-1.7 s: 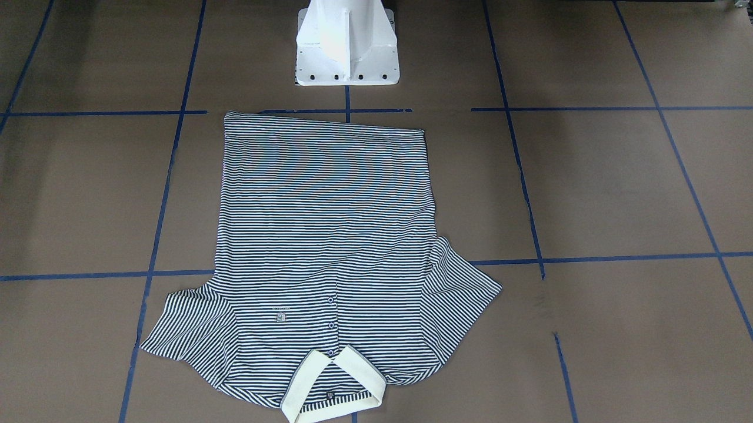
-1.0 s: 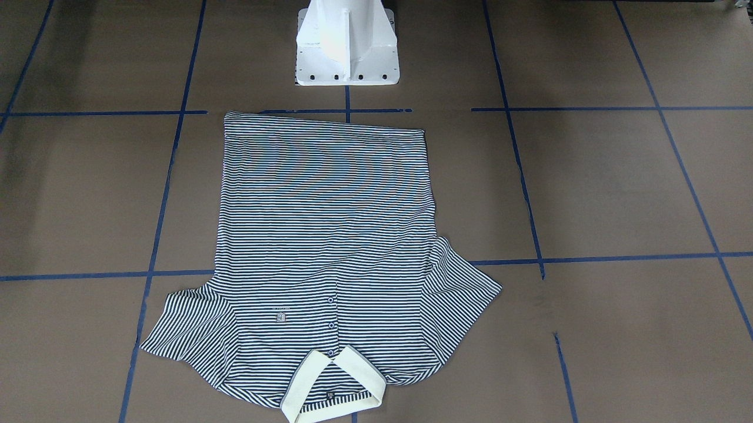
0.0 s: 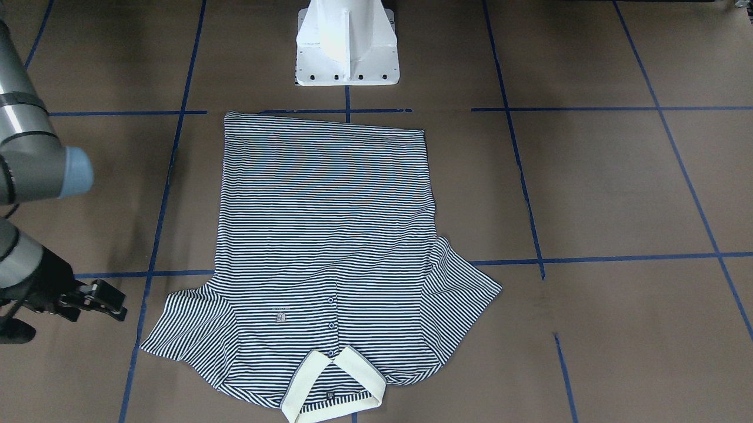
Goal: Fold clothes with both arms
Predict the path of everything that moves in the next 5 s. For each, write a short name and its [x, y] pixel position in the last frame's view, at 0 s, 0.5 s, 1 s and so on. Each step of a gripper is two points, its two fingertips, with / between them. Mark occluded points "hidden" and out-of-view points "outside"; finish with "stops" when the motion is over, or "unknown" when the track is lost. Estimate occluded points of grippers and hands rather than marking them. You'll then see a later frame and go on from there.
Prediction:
robot's left gripper: outside outside outside outside outside outside outside outside/[736, 163] [694, 229]/[653, 210] [611, 304]/[565, 295] [541, 303]/[505, 295]
robot's right gripper: [120, 313]/[76, 315] [173, 347]/[135, 340] [164, 351]/[132, 344] [150, 348]/[149, 348] [190, 333]/[190, 333] [263, 319]/[263, 319] [280, 338]/[280, 338] [285, 349]/[269, 345] [271, 341]/[227, 334] [241, 300]/[199, 298] [228, 277]/[187, 277]

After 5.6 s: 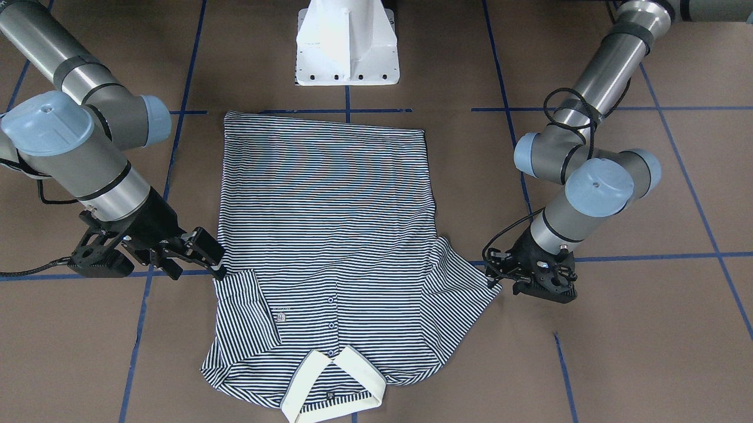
robot's left gripper: [513, 294]/[489, 288] [509, 293]/[487, 287] [505, 293]/[486, 288] [483, 294]/[482, 294] [440, 297]/[439, 297] [390, 304]/[389, 304] [384, 318]/[382, 317] [384, 305]/[356, 299] [411, 232]/[382, 221] [427, 200]/[398, 189] [427, 198]/[397, 188]
robot's right gripper: [223, 277]/[183, 276] [221, 278]/[180, 277] [219, 278]/[178, 278] [219, 279]/[178, 279] [219, 279]/[178, 279] [219, 280]/[178, 279] [220, 280]/[179, 280] [225, 273]/[184, 273] [233, 192]/[200, 189] [256, 143]/[225, 134] [252, 134]/[226, 123]

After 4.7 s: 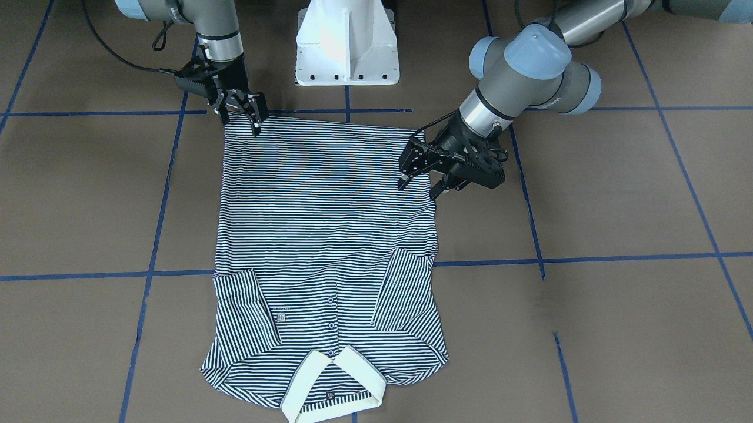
striped polo shirt: [326, 267] [326, 267] [326, 267] [326, 267] [325, 266] [325, 265] [325, 264] [325, 264] [325, 262] [327, 248] [331, 230]
robot's left gripper: [428, 199]/[398, 189] [427, 198]/[397, 189] [429, 203]/[398, 194] [428, 203]/[398, 195] [421, 195]/[391, 188] [425, 154]/[398, 152] [429, 140]/[404, 140] [428, 138]/[407, 139] [416, 136]/[415, 136] [409, 89]/[409, 89] [414, 89]/[413, 89]
robot's right gripper: [257, 135]/[228, 125] [248, 134]/[223, 123] [241, 130]/[217, 118] [233, 125]/[227, 122] [235, 113]/[235, 113] [236, 106]/[236, 106] [236, 107]/[235, 107] [236, 107]/[235, 107] [235, 107]/[235, 106] [223, 83]/[223, 83] [221, 94]/[220, 94]

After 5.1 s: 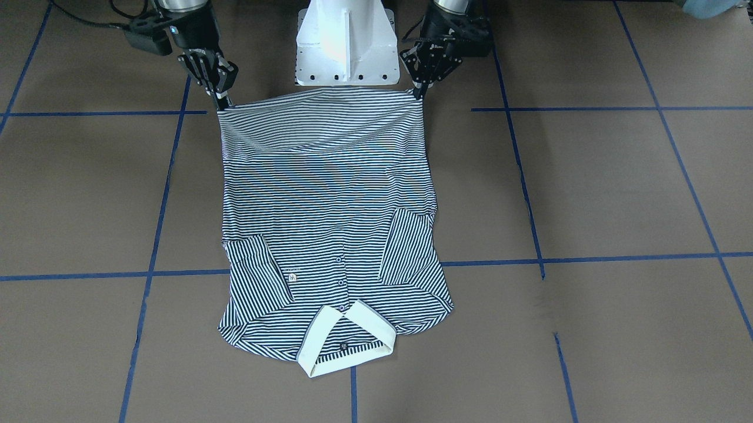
striped polo shirt: [332, 227] [335, 246] [339, 265] [341, 280] [340, 280] [339, 281] [339, 281] [339, 281] [339, 281] [327, 264] [309, 225]
robot's left gripper: [417, 100]/[416, 100] [435, 209]/[435, 209] [458, 280]/[457, 280] [460, 300]/[459, 300] [469, 301]/[453, 303] [475, 294]/[459, 295] stops
robot's right gripper: [223, 107]/[223, 107] [215, 221]/[215, 220] [213, 318]/[212, 317] [224, 339]/[220, 337] [236, 333]/[213, 320] [238, 258]/[212, 247] [241, 238]/[216, 228] [242, 236]/[219, 227] [235, 232]/[232, 230] [228, 198]/[228, 198] [240, 122]/[240, 122]

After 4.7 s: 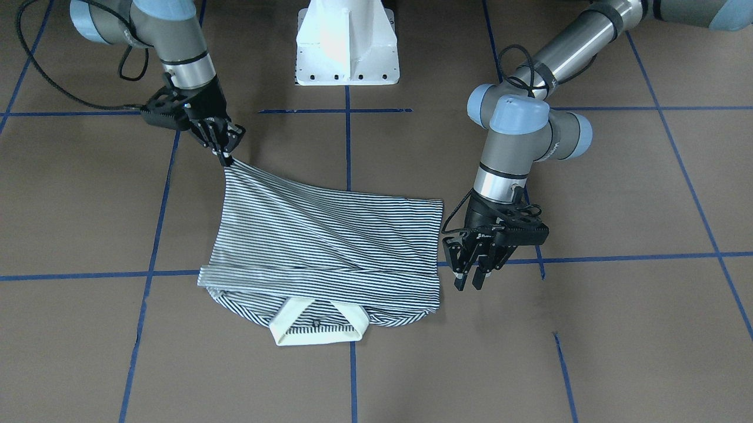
striped polo shirt: [321, 256] [303, 208] [284, 159] [280, 150] stops
robot's left gripper: [474, 291]/[457, 292] [473, 290]/[456, 291] [462, 280]/[444, 279] [443, 232]/[425, 231] [413, 156]/[391, 157] [404, 147]/[384, 150] [399, 150]/[383, 152] [397, 153]/[388, 154] [400, 162]/[400, 162] [405, 168]/[404, 168] [408, 161]/[390, 163]
robot's right gripper: [230, 167]/[230, 167] [239, 100]/[239, 100] [244, 51]/[244, 51] [255, 50]/[235, 48] [251, 78]/[218, 76] [240, 95]/[208, 92] [241, 100]/[208, 96] stops

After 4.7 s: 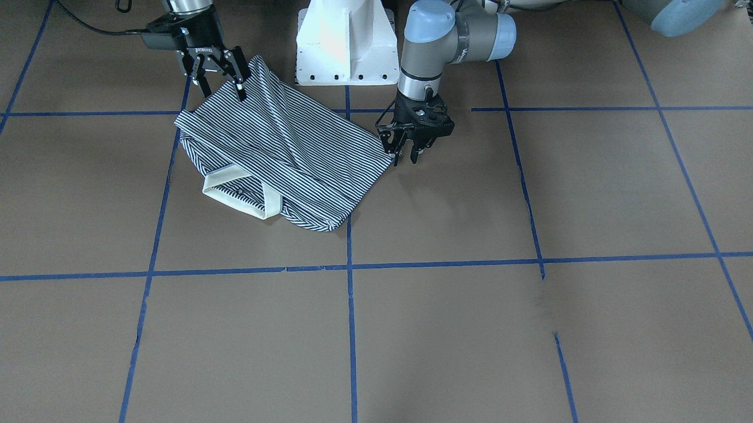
striped polo shirt: [281, 150] [281, 150] [281, 150] [281, 150] [281, 150] [294, 154] [309, 158] [330, 176] [353, 199] [376, 223] [385, 231]
robot's left gripper: [408, 165]/[396, 167] [407, 160]/[389, 162] [404, 157]/[388, 159] [402, 155]/[387, 156] [397, 156]/[394, 156] [396, 156]/[396, 156] [414, 172]/[414, 172] [458, 232]/[458, 232] [465, 318]/[464, 318] [472, 331]/[461, 332] [491, 305]/[467, 305]
robot's right gripper: [243, 101]/[210, 97] [243, 101]/[210, 97] [243, 101]/[210, 97] [242, 101]/[210, 97] [243, 101]/[210, 97] [243, 101]/[211, 97] [243, 101]/[210, 97] [242, 101]/[210, 97] [241, 102]/[209, 98] [255, 107]/[223, 104] [307, 127]/[278, 121]

